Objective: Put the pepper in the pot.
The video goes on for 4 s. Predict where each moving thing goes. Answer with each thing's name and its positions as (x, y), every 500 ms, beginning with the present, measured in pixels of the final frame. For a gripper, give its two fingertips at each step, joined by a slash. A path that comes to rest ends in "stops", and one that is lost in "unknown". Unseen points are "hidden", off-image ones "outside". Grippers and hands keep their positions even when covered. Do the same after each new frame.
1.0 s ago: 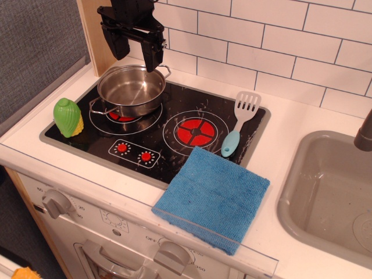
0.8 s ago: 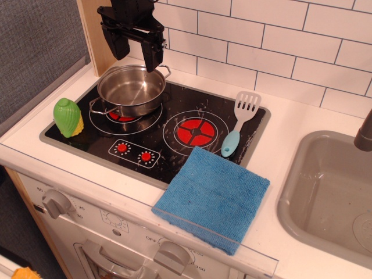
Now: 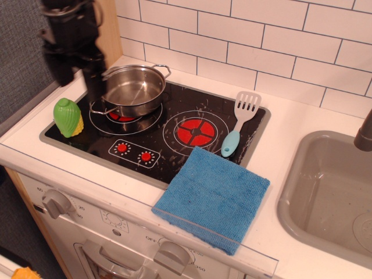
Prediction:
green and yellow toy corn: (69, 118) (69, 118) (66, 116) (69, 110) (88, 77) (131, 83) (135, 88) stops
black robot gripper: (65, 84)/(97, 99) (47, 103)/(78, 118) (46, 111)/(70, 123) (51, 105)/(73, 116) (69, 73)/(93, 81) (115, 78)/(136, 87) (121, 79)/(145, 90) (121, 71)/(149, 83) (122, 63)/(153, 77)

